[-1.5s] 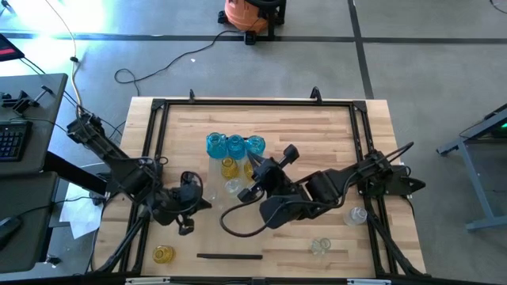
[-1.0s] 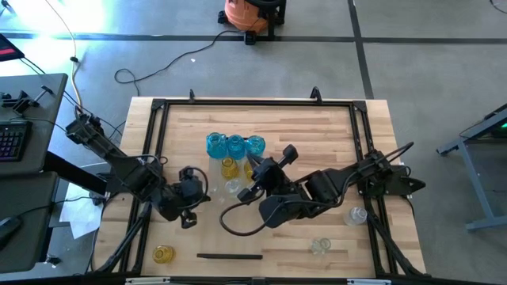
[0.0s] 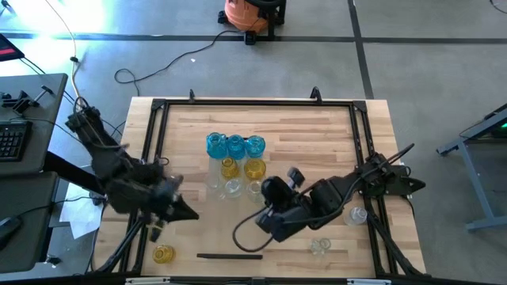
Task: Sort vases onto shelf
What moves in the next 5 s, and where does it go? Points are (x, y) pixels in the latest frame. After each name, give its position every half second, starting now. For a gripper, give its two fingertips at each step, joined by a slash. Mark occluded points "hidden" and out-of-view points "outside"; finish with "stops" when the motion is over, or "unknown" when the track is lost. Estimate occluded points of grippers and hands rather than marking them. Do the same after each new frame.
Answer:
robot's left gripper: (200, 219)/(200, 219) (175, 192)/(175, 192) (159, 218)/(159, 218) (153, 242)/(153, 242) (157, 254)/(155, 259) (154, 256)/(150, 269) (170, 214)/(169, 220) (165, 125)/(165, 126) (151, 98)/(151, 98) (141, 87)/(141, 87) (140, 85)/(140, 86)
robot's right gripper: (261, 191)/(261, 191) (282, 217)/(282, 217) (292, 233)/(292, 233) (292, 233)/(292, 233) (292, 233)/(292, 233) (290, 231)/(290, 231) (292, 194)/(292, 194) (298, 160)/(298, 160) (295, 134)/(295, 134) (300, 114)/(300, 114) (297, 106)/(297, 106)

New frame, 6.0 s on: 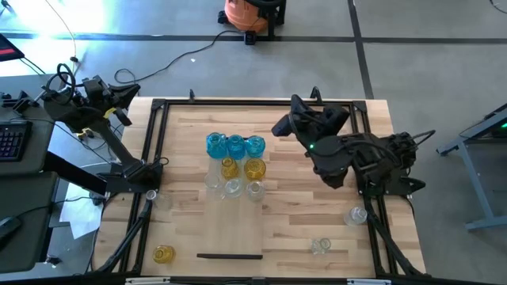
robot's left gripper: (140, 85)/(140, 86) (140, 85)/(140, 86) (140, 85)/(140, 86) (140, 85)/(140, 86) (143, 89)/(143, 89) (146, 97)/(147, 97) (147, 98)/(147, 98) (151, 112)/(151, 114) (167, 141)/(167, 148) (161, 172)/(157, 178) (147, 185)/(142, 190)
robot's right gripper: (293, 96)/(293, 96) (293, 96)/(293, 96) (290, 98)/(290, 98) (290, 102)/(290, 102) (291, 126)/(291, 126) (287, 142)/(287, 142) (279, 145)/(279, 145) (280, 148)/(280, 148) (285, 157)/(285, 157) (280, 165)/(280, 165) (277, 170)/(277, 170)

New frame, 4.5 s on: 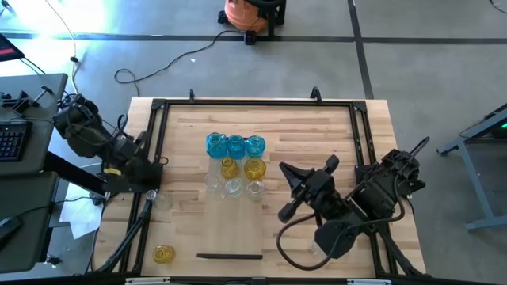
robot's left gripper: (161, 172)/(157, 178) (147, 185)/(142, 190) (163, 183)/(159, 189) (155, 217)/(150, 222) (147, 236)/(140, 245) (152, 252)/(143, 268) (159, 264)/(151, 280) (157, 252)/(151, 268) (156, 260)/(149, 276) (160, 255)/(154, 270) (161, 255)/(156, 269)
robot's right gripper: (280, 165)/(280, 165) (277, 170)/(277, 170) (271, 182)/(271, 182) (273, 191)/(273, 191) (274, 193)/(274, 193) (285, 197)/(285, 197) (291, 209)/(291, 209) stops

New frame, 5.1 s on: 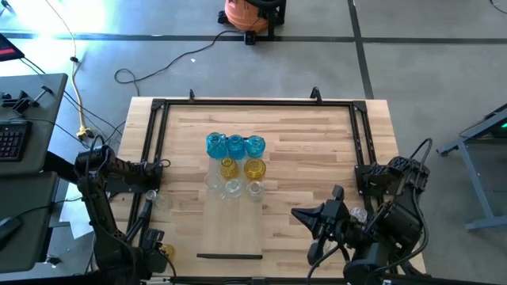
amber glass vase: (163, 254) (163, 254) (163, 254) (161, 255) (165, 251) (169, 237) (171, 219) (182, 183) (192, 162) (198, 166) (205, 167)
robot's left gripper: (161, 255)/(156, 268) (160, 259)/(159, 260) (159, 259)/(159, 260) (156, 257)/(155, 258) (160, 254)/(160, 256) (162, 240)/(161, 241) (165, 218)/(164, 219) (175, 184)/(175, 186) (184, 162)/(183, 164) (189, 165)/(189, 166) (198, 167)/(197, 169)
robot's right gripper: (292, 212)/(292, 212) (292, 211)/(292, 211) (292, 211)/(292, 211) (292, 211)/(292, 211) (292, 212)/(292, 212) (292, 212)/(292, 212) (292, 210)/(292, 210) (289, 204)/(289, 204) (286, 198)/(286, 198) stops

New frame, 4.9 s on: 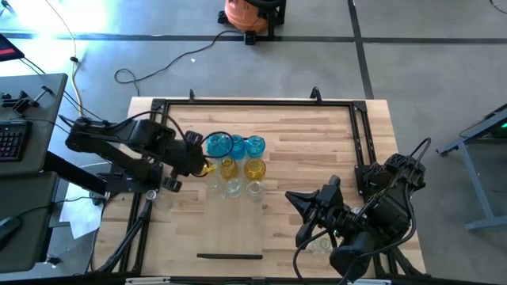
amber glass vase: (204, 167) (209, 165) stops
robot's left gripper: (197, 167)/(196, 168) (201, 166)/(201, 167) (204, 167)/(204, 169) (206, 166)/(205, 167) (208, 166)/(207, 168) (209, 166)/(208, 169) (210, 165)/(207, 171) (211, 163)/(207, 172) (211, 160)/(207, 170) (202, 142)/(199, 154) (157, 116)/(158, 128)
robot's right gripper: (286, 194)/(286, 194) (285, 196)/(285, 196) (286, 198)/(286, 198) (286, 198)/(286, 198) (286, 198)/(286, 198) (286, 198)/(286, 198) (286, 198)/(286, 198) (286, 198)/(286, 198) (286, 198)/(286, 198) (285, 196)/(285, 196) (282, 217)/(282, 217)

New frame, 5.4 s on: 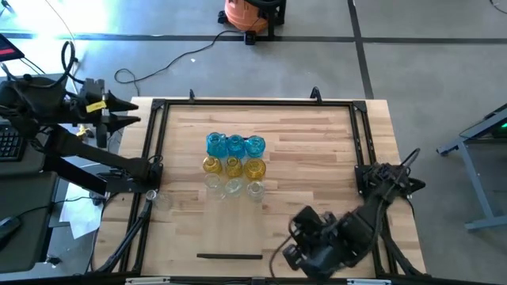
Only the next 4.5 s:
robot's right gripper: (293, 237)/(293, 237) (306, 254)/(307, 254) (303, 247)/(304, 246) (314, 255)/(319, 252) (314, 252)/(322, 248) (317, 247)/(323, 244) (320, 249)/(325, 247) (316, 252)/(321, 250) (318, 251)/(319, 251) (314, 251)/(314, 250)

